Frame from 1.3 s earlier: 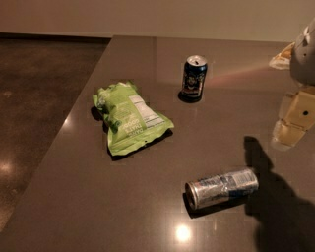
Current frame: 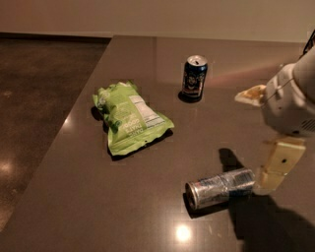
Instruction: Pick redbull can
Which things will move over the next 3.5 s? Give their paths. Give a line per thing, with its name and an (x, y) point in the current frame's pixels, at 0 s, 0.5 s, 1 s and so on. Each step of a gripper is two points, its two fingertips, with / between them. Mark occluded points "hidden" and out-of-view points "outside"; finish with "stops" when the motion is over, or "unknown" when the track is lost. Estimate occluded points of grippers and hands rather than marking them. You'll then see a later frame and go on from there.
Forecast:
silver Red Bull can: (221, 188) (221, 188) (221, 188) (222, 184) (225, 169) (228, 154) (229, 140) (229, 131)
robot gripper: (236, 98)/(261, 191) (217, 118)/(254, 210) (206, 136)/(244, 217) (203, 146)/(236, 210) (211, 142)/(235, 190) (218, 138)/(233, 170) (220, 128)/(233, 155) (219, 119)/(232, 146)

